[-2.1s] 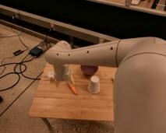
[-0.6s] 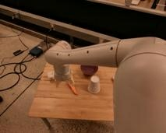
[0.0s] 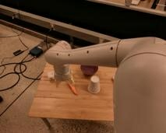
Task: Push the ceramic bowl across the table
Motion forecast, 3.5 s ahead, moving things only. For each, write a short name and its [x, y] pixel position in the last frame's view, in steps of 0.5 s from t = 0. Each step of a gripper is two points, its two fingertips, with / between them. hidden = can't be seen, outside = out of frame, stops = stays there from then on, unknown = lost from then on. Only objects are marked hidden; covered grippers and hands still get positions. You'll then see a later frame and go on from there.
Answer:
purple ceramic bowl: [89, 68] [89, 68] [90, 68] [92, 67] [93, 66] hidden hidden [99, 60]
robot's right gripper: [58, 88]/[74, 86] [61, 89]/[76, 86] [66, 84]/[79, 82] [71, 80]/[83, 78] [75, 78]/[87, 76] [77, 74]/[89, 73] [79, 69]/[90, 67] [80, 61]/[91, 59]

